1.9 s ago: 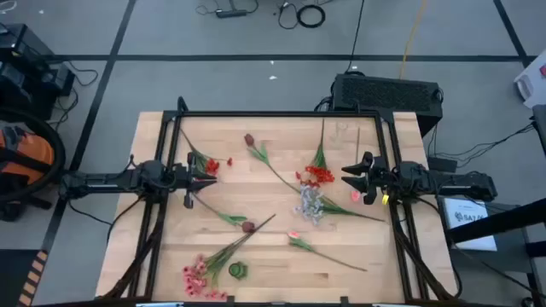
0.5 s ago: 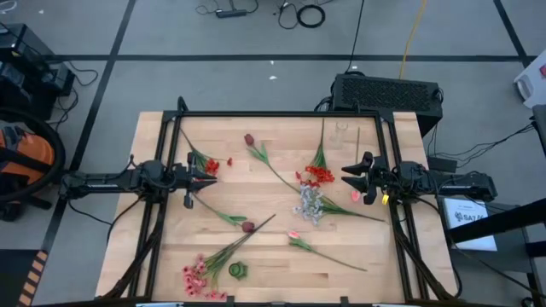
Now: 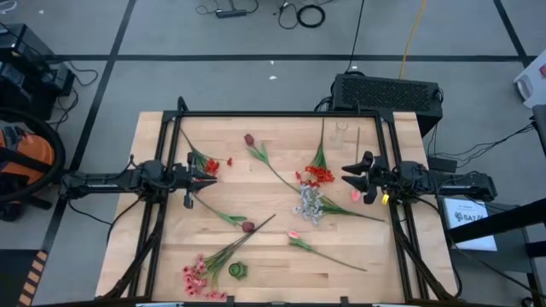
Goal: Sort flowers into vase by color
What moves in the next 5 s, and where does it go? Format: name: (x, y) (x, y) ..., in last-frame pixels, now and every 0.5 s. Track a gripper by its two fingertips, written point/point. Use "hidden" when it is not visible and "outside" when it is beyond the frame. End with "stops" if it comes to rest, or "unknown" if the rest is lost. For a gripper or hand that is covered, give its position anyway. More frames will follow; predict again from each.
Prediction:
light blue flower bunch: (322, 206) (322, 206) (322, 206) (322, 206) (322, 206) (322, 206) (322, 206) (322, 206) (322, 206) (320, 197) (314, 184)
robot's right gripper: (342, 176)/(342, 168) (342, 170)/(343, 162) (344, 155)/(348, 147) (336, 174)/(339, 165) (339, 193)/(341, 184) (331, 208)/(331, 198) (333, 213)/(333, 203) (333, 215)/(334, 208) (334, 215)/(334, 214) (324, 201)/(324, 201) (318, 192)/(318, 192)

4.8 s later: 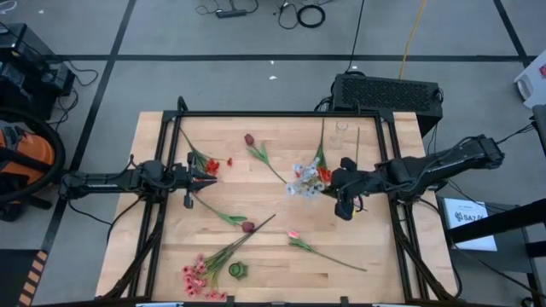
light blue flower bunch: (317, 184) (310, 184) (305, 184) (305, 192) (308, 211) (293, 242) (256, 261) (233, 264) (224, 263) (220, 267) (219, 268)
robot's right gripper: (324, 192)/(324, 192) (309, 193)/(309, 193) (309, 194)/(309, 194) (309, 200)/(309, 200) (303, 222)/(303, 222) (277, 255)/(276, 255) (240, 282)/(239, 282) (224, 270)/(224, 270) (222, 267)/(222, 267) (222, 271)/(221, 269) (223, 273)/(220, 267)

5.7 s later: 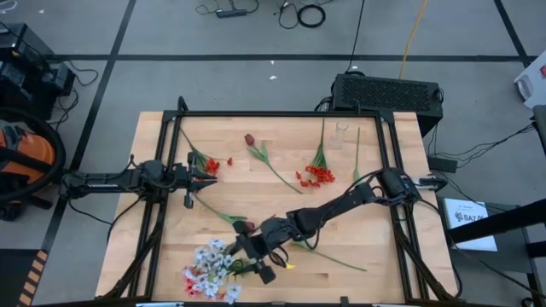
robot's left gripper: (217, 180)/(217, 182) (217, 180)/(217, 182) (217, 180)/(217, 183) (217, 180)/(217, 182) (217, 180)/(216, 183) (216, 183)/(216, 185) (211, 181)/(211, 184) (208, 174)/(208, 176) (198, 166)/(199, 168) (192, 155)/(191, 157) (197, 155)/(196, 158)
robot's right gripper: (232, 273)/(225, 258) (251, 249)/(245, 234) (291, 228)/(289, 217) (292, 223)/(292, 213) (294, 222)/(299, 214) (309, 234)/(314, 225) (329, 244)/(334, 235) (337, 229)/(340, 222) (333, 218)/(336, 211) (327, 213)/(330, 207) (321, 205)/(326, 200)

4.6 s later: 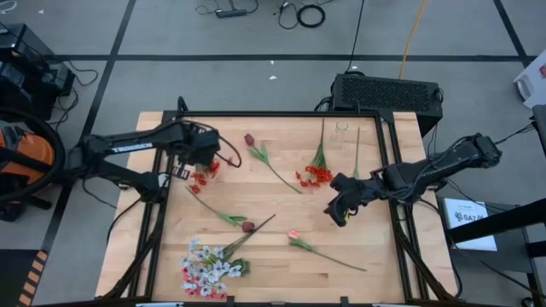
red flower bunch: (202, 165) (202, 165) (202, 165) (205, 164) (208, 164) (214, 160) (231, 140) (248, 121) (265, 113) (281, 122) (294, 129)
robot's left gripper: (192, 153)/(191, 155) (195, 155)/(194, 159) (193, 152)/(188, 161) (201, 153)/(194, 161) (204, 158)/(198, 164) (206, 153)/(206, 153) (223, 123)/(223, 123) (242, 107)/(242, 107) (283, 123)/(283, 123) (299, 138)/(299, 138) (300, 138)/(300, 139)
robot's right gripper: (324, 212)/(328, 206) (321, 204)/(326, 200) (319, 202)/(324, 197) (319, 201)/(324, 196) (319, 200)/(324, 196) (318, 196)/(323, 192) (319, 192)/(324, 188) (319, 187)/(323, 183) (329, 160)/(330, 157) (316, 158)/(316, 154) (308, 164)/(307, 152)

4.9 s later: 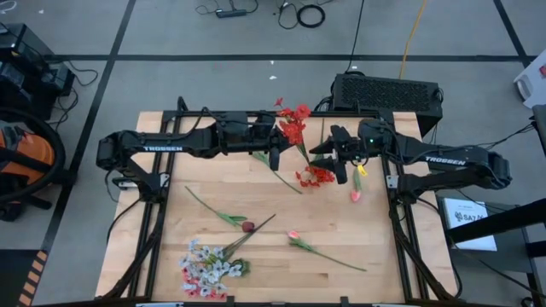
red flower bunch: (294, 129) (294, 129) (295, 130) (294, 136) (301, 129) (324, 104) (338, 81) (340, 74) (340, 83) (340, 93) (336, 101)
robot's left gripper: (300, 138)/(300, 138) (300, 138)/(300, 139) (300, 141)/(300, 142) (301, 143)/(301, 144) (293, 141)/(295, 145) (268, 139)/(269, 144) (246, 141)/(247, 146) stops
robot's right gripper: (309, 164)/(309, 153) (302, 162)/(301, 149) (299, 159)/(299, 151) (297, 158)/(297, 158) (301, 150)/(301, 150) (324, 125)/(324, 125) (336, 104)/(336, 104) (334, 94)/(334, 94) (338, 102)/(338, 102) (336, 112)/(337, 112) (336, 120)/(339, 116)

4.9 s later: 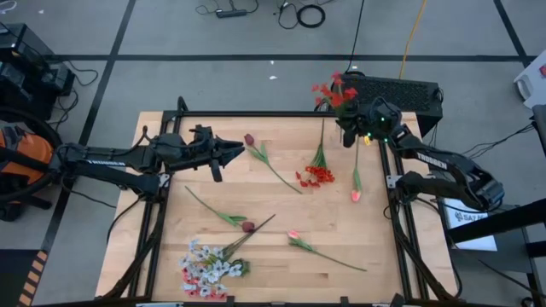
robot's left gripper: (243, 144)/(245, 148) (243, 144)/(245, 149) (243, 147)/(245, 152) (241, 157)/(243, 162) (235, 173)/(236, 178) (225, 188)/(226, 193) (213, 191)/(214, 197) (214, 199)/(215, 204) (219, 206)/(218, 211) (223, 213)/(221, 218) (222, 213)/(221, 218)
robot's right gripper: (335, 120)/(338, 117) (341, 126)/(346, 120) (348, 131)/(352, 126) (344, 147)/(346, 144) (336, 165)/(336, 165) (316, 194)/(316, 194) (305, 206)/(305, 206) (305, 210)/(305, 210) stops

